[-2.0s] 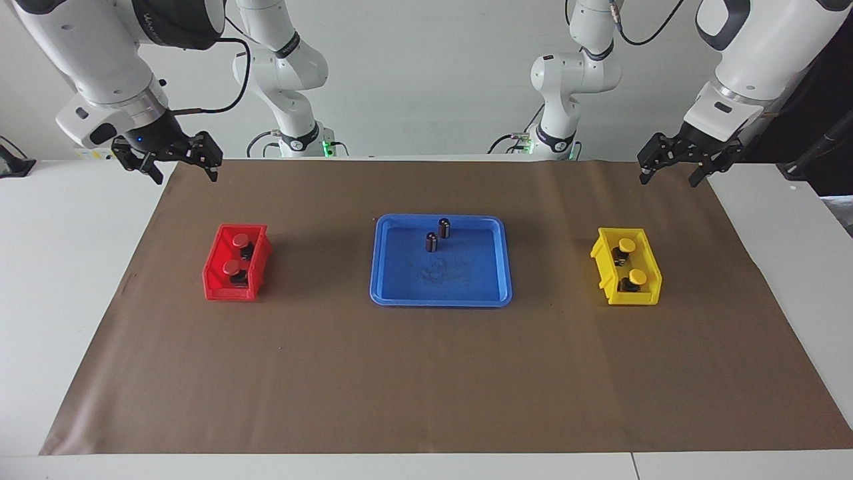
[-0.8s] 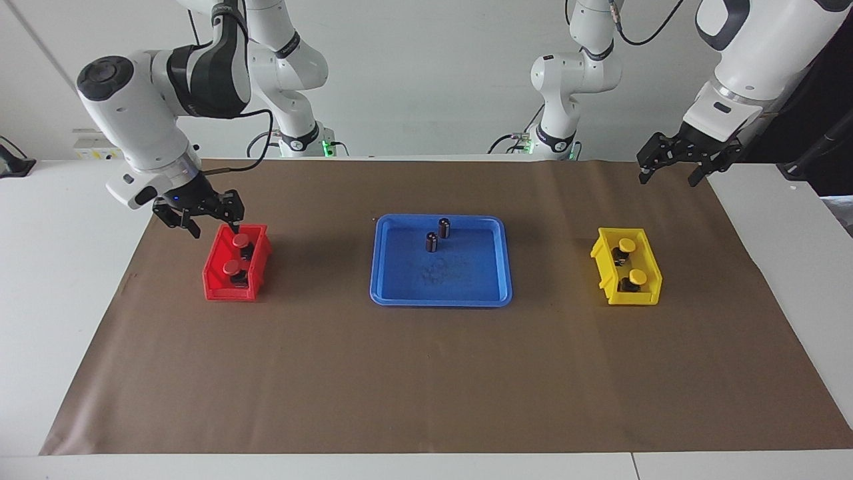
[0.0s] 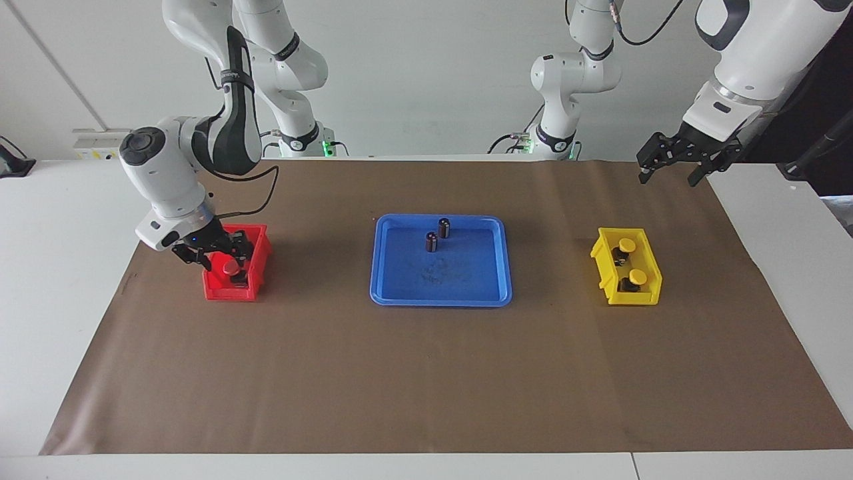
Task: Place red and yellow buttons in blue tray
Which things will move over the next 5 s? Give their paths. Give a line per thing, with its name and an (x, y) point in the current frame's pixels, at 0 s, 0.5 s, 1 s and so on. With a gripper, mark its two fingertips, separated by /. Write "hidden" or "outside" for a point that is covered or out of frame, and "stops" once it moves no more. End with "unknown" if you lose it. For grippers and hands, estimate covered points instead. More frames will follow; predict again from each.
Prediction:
red push button: (235, 272) (235, 272) (235, 272) (217, 257) (290, 252) (400, 254) (428, 271) stops
yellow push button: (633, 280) (633, 280) (633, 280) (633, 280) (633, 280) (633, 280) (633, 280) (633, 280) (634, 280) (626, 276) (533, 260)
robot's left gripper: (646, 180)/(691, 182) (645, 180)/(691, 182) (645, 180)/(691, 182) (645, 180)/(691, 182) (645, 180)/(691, 182) (640, 173)/(684, 175) (630, 226)/(663, 226) (625, 272)/(651, 271) (626, 281)/(651, 279) (643, 271)/(659, 270) (522, 255)/(539, 252)
robot's right gripper: (211, 269)/(241, 265) (211, 270)/(239, 266) (218, 270)/(243, 267) (214, 261)/(232, 258) (245, 231)/(265, 229) (406, 246)/(423, 247) (419, 266)/(435, 268) (377, 253)/(417, 257) (218, 230)/(260, 226) (219, 241)/(250, 236) (221, 244)/(249, 240)

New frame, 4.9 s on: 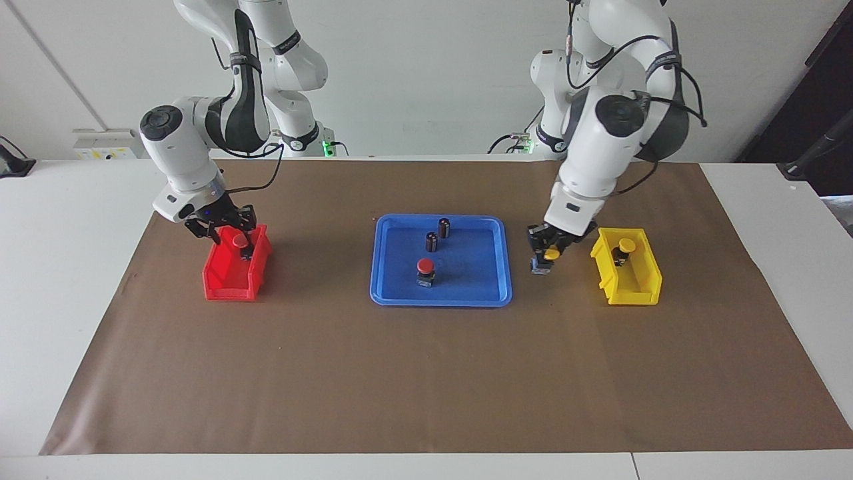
red push button: (244, 245) (244, 245) (238, 244) (257, 236) (392, 253) (389, 269) stops
yellow push button: (545, 260) (478, 260) (460, 264) stops
yellow push button: (622, 251) (622, 251) (622, 251) (622, 251) (622, 251) (622, 251) (623, 251) (613, 253) (538, 252) (494, 263) (489, 267)
robot's left gripper: (556, 257)/(572, 254) (466, 258)/(481, 254) (450, 262)/(477, 255) (546, 240)/(586, 238) (630, 250)/(666, 248) (629, 249)/(656, 249) (614, 248)/(640, 247) (629, 247)/(645, 247) (548, 244)/(565, 242) (481, 257)/(497, 255) (481, 262)/(505, 258)
robot's right gripper: (220, 243)/(248, 239) (226, 245)/(252, 242) (229, 246)/(245, 243) (245, 234)/(264, 231) (384, 252)/(401, 252) (381, 268)/(397, 268) (379, 270)/(396, 270) (343, 254)/(384, 257) (219, 189)/(266, 193) (143, 173)/(191, 175) (164, 177)/(214, 177)

